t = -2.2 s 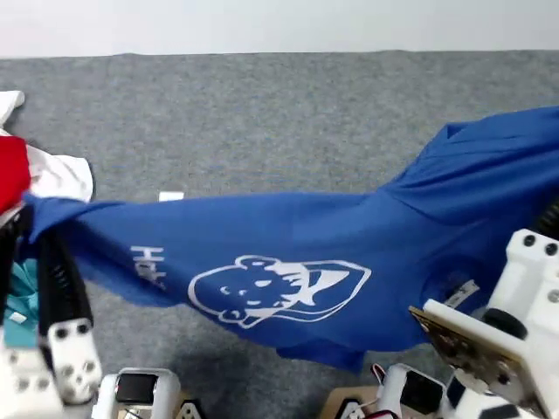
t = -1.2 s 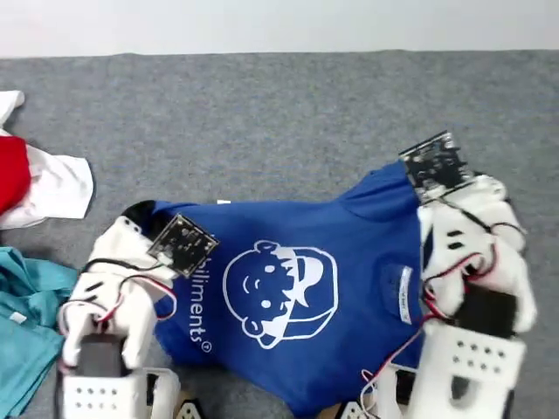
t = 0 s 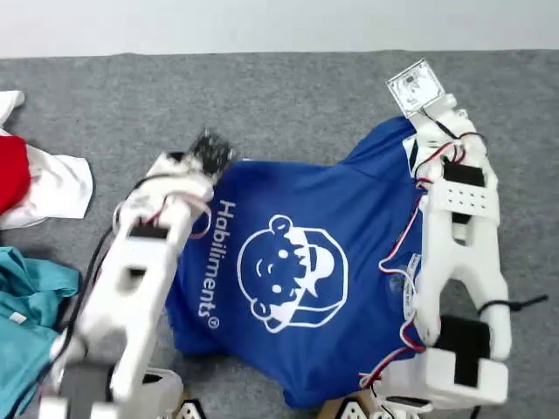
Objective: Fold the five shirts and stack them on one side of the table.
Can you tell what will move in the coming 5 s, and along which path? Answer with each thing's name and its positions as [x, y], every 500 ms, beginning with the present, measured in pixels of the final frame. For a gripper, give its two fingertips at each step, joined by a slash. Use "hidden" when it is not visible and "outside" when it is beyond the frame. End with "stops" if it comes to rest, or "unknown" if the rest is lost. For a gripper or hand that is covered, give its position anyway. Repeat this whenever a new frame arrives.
blue printed T-shirt: [310, 262] [308, 251] stops
left gripper: [203, 168]/[209, 174] [206, 151]/[212, 156] [208, 146]/[215, 150] [201, 149]/[218, 152] [186, 148]/[213, 154] [172, 142]/[202, 149] [164, 146]/[196, 154] [157, 219]/[187, 228] [153, 292]/[179, 303] [158, 309]/[184, 321] [166, 314]/[191, 326]
right gripper: [417, 133]/[425, 131] [415, 126]/[423, 124] [414, 119]/[422, 118] [415, 122]/[431, 118] [418, 131]/[442, 129] [412, 151]/[439, 152] [393, 173]/[422, 177] [386, 222]/[415, 226] [399, 274]/[429, 280] [404, 289]/[433, 294] [404, 293]/[434, 299]

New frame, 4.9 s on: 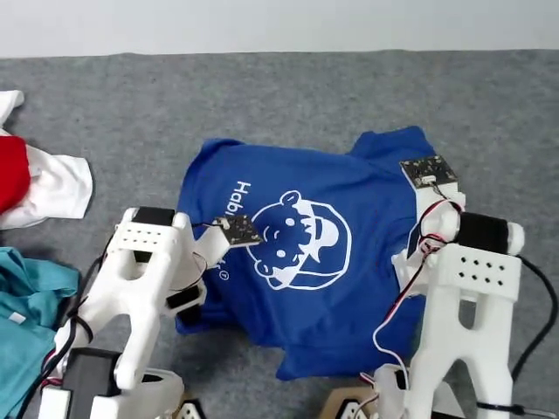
blue printed T-shirt: [309, 247] [309, 247] [309, 247] [313, 244] [314, 243] [313, 242] [311, 240] [308, 236] [307, 234] stops
left gripper: [164, 312]/[190, 325] [171, 319]/[192, 332] [183, 312]/[190, 316] [178, 268]/[185, 271] [174, 257]/[181, 260] [167, 255]/[174, 258] [165, 241]/[172, 244] [162, 217]/[169, 220] [159, 207]/[166, 210] [160, 203]/[167, 206] [160, 202]/[167, 204]
right gripper: [404, 293]/[434, 299] [404, 293]/[434, 299] [404, 293]/[434, 299] [404, 293]/[434, 299] [398, 301]/[428, 305] [381, 314]/[411, 314] [362, 317]/[391, 311] [338, 328]/[363, 318] [318, 333]/[341, 322] [313, 326]/[325, 320] [313, 317]/[321, 313]

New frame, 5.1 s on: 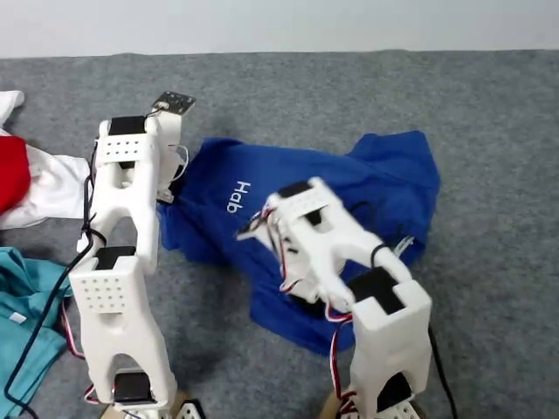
blue printed T-shirt: [307, 230] [302, 198] [305, 147] [292, 142] [275, 179] [279, 236] [310, 227] [311, 208] [312, 191] [316, 216] [318, 229]
left gripper: [160, 202]/[167, 204] [161, 161]/[168, 164] [158, 100]/[166, 104] [97, 36]/[109, 41] [9, 58]/[24, 65] [17, 142]/[32, 150] [177, 115]/[186, 120] [194, 106]/[202, 111] [198, 92]/[206, 96] [188, 150]/[195, 153] [180, 193]/[187, 195]
right gripper: [314, 315]/[321, 312] [358, 230]/[366, 227] [425, 149]/[434, 147] [465, 96]/[478, 95] [527, 153]/[541, 153] [529, 185]/[543, 185] [441, 161]/[451, 160] [422, 130]/[431, 129] [411, 105]/[419, 104] [403, 156]/[411, 154] [407, 208]/[415, 207]

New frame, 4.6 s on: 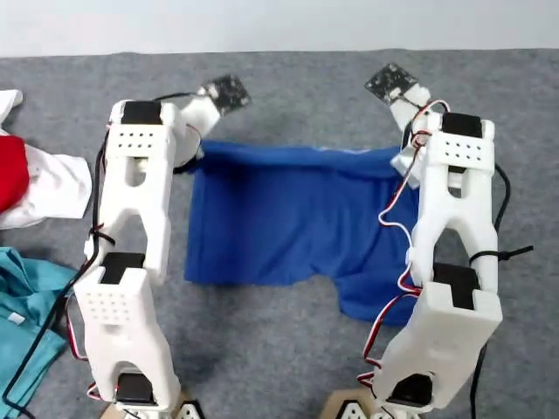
blue printed T-shirt: [317, 223] [318, 230] [319, 233] stops
left gripper: [186, 165]/[193, 168] [178, 200]/[185, 202] [178, 214]/[186, 216] [178, 228]/[187, 230] [178, 243]/[189, 244] [172, 239]/[187, 241] [165, 236]/[185, 238] [162, 234]/[184, 237] stops
right gripper: [402, 169]/[410, 168] [408, 218]/[416, 216] [413, 223]/[421, 222] [418, 229]/[426, 227] [423, 234]/[431, 232] [408, 211]/[418, 210] [394, 188]/[405, 187] [385, 179]/[406, 180] [374, 214]/[397, 209] [358, 216]/[378, 212] [384, 187]/[399, 186]

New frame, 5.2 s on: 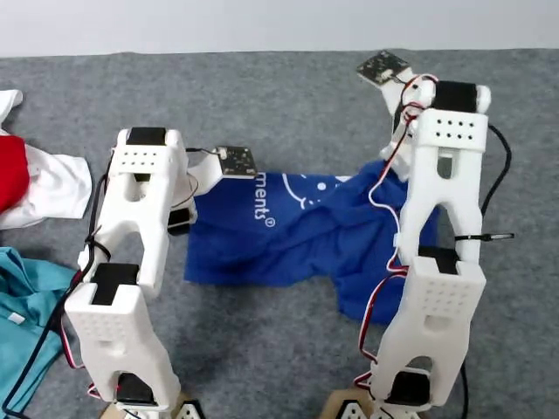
right gripper: [395, 175]/[407, 175] [356, 220]/[378, 215] [368, 213]/[380, 211] [376, 226]/[395, 223] [372, 229]/[389, 225] [367, 231]/[383, 227] [363, 229]/[380, 224] [359, 223]/[378, 218] [358, 222]/[377, 218] [361, 228]/[378, 225] [364, 235]/[379, 232]

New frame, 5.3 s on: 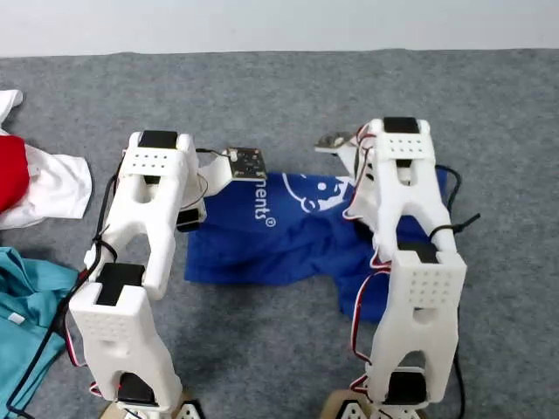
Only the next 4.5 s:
left gripper: [168, 230]/[191, 232] [171, 230]/[194, 232] [171, 230]/[195, 232] [173, 230]/[196, 233] [164, 215]/[189, 218] [152, 195]/[180, 198] [142, 179]/[173, 183] [140, 181]/[171, 185] stops
right gripper: [366, 239]/[380, 237] [375, 258]/[389, 256] [387, 285]/[401, 285] [386, 300]/[400, 300] [388, 284]/[406, 285] [393, 261]/[415, 263] [397, 240]/[422, 243] [393, 225]/[417, 226] [389, 209]/[411, 209] [388, 222]/[407, 221]

